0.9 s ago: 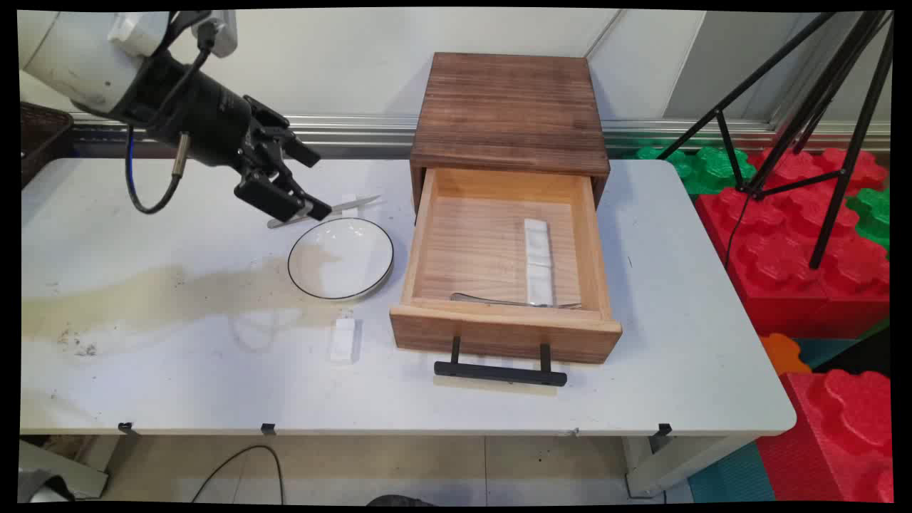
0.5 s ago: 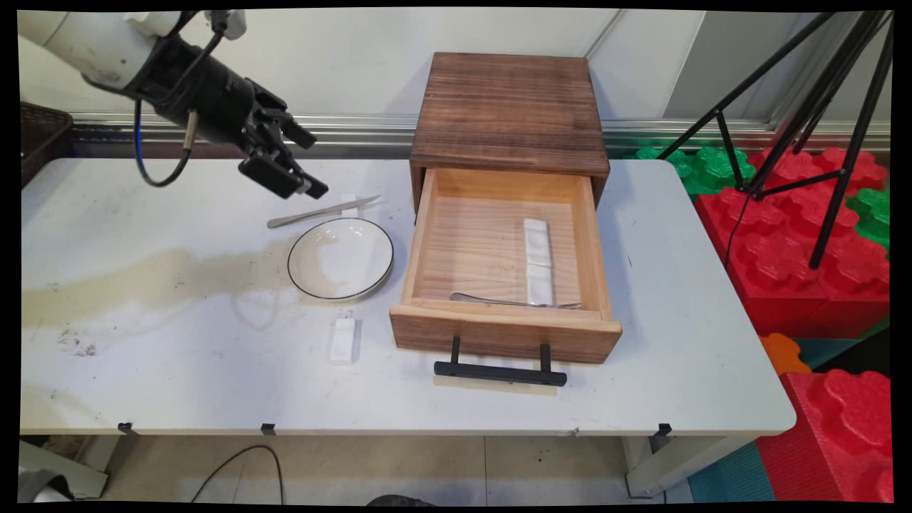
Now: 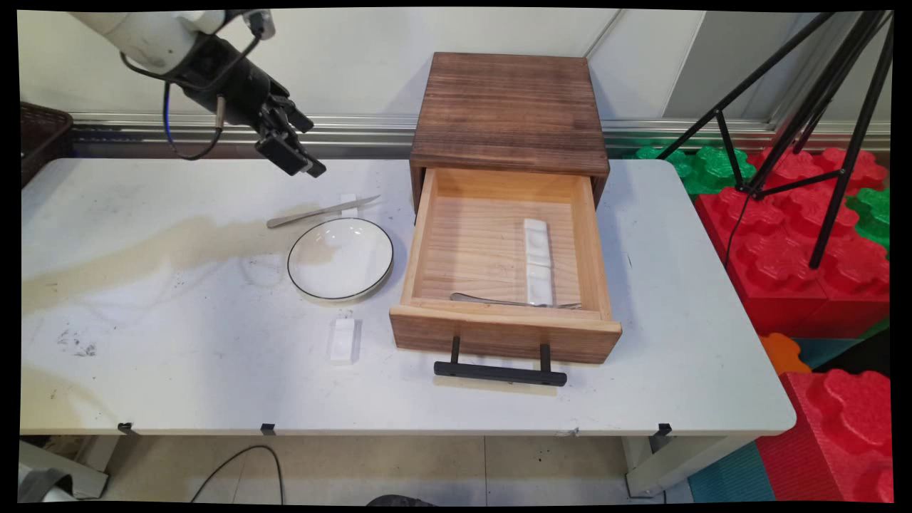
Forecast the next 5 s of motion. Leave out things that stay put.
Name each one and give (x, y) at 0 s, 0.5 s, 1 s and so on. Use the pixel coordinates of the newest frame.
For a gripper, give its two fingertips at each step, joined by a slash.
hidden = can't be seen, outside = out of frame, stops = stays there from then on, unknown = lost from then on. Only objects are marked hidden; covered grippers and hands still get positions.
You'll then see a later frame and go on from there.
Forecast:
silver table knife: (323, 211) (323, 211) (323, 211) (323, 211) (323, 211) (323, 211) (322, 210) (320, 208) (314, 192) (306, 172) (309, 143)
black robot gripper: (322, 171)/(311, 127) (317, 177)/(306, 136) (318, 186)/(309, 148) (321, 196)/(315, 160) (323, 208)/(320, 172) (325, 216)/(324, 182) (325, 217)/(324, 192) (324, 214)/(322, 203) (318, 198)/(317, 189) (312, 178)/(311, 169) (316, 148)/(313, 140)

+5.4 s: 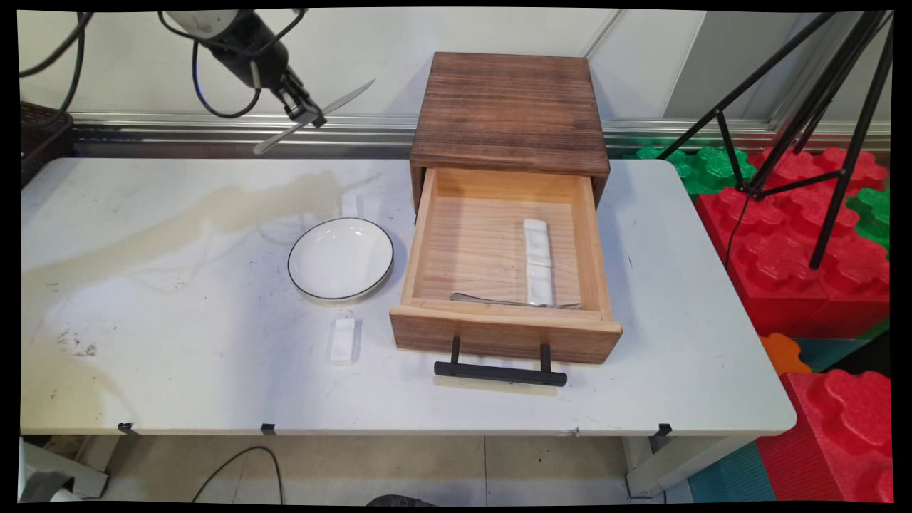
silver table knife: (314, 118) (356, 117) (415, 127) (463, 143) (501, 162) (512, 180) (512, 195) (513, 209) (513, 221) (509, 232) (506, 240)
black robot gripper: (321, 123)/(318, 115) (362, 123)/(359, 115) (419, 135)/(417, 126) (465, 152)/(464, 142) (502, 170)/(500, 160) (512, 188)/(512, 179) (512, 202)/(512, 194) (512, 216)/(512, 208) (513, 229)/(513, 221) (510, 238)/(510, 230) (509, 248)/(510, 229)

